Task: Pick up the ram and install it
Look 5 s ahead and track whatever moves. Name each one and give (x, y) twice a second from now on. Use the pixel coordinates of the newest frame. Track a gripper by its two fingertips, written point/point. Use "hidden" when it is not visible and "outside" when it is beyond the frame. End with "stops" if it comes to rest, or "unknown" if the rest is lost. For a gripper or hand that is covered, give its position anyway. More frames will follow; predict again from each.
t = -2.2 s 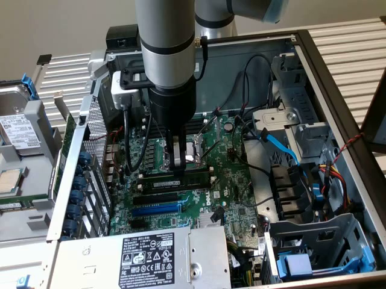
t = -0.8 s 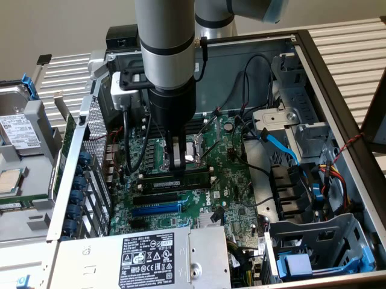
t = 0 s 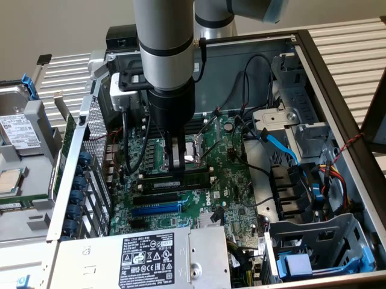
black robot gripper: (178, 177)/(178, 175) (178, 177)/(178, 175) (177, 178)/(177, 175) (177, 174)/(177, 172) (176, 167)/(176, 164) (175, 159)/(175, 157) stops

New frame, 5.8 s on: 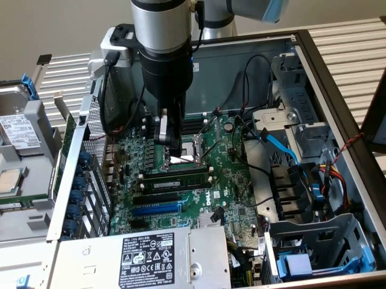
black robot gripper: (175, 157)/(176, 155) (175, 157)/(177, 155) (176, 157)/(177, 155) (176, 158)/(178, 156) (176, 158)/(178, 157) (177, 159)/(179, 157) (177, 160)/(180, 158) (177, 161)/(180, 159) stops

